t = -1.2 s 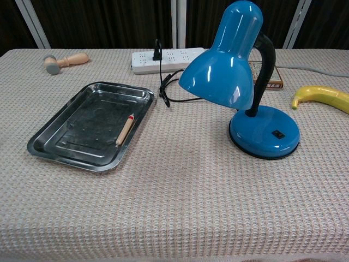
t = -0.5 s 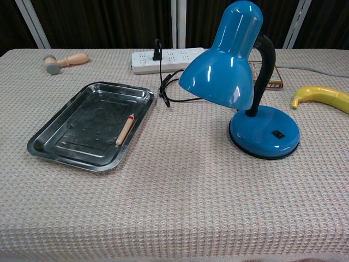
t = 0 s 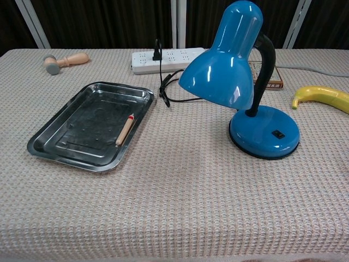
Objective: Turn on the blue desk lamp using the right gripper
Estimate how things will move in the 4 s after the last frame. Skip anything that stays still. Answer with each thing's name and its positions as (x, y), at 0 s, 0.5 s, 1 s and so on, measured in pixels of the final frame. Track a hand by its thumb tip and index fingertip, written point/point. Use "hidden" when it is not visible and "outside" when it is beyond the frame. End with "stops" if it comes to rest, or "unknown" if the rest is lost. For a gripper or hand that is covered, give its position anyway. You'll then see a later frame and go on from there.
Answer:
right robot hand: outside (348, 172)/(323, 108) (343, 189)/(288, 122) (332, 189)/(279, 125) (331, 193)/(274, 133) (333, 194)/(275, 134) (330, 190)/(277, 135) (331, 190)/(280, 137) outside

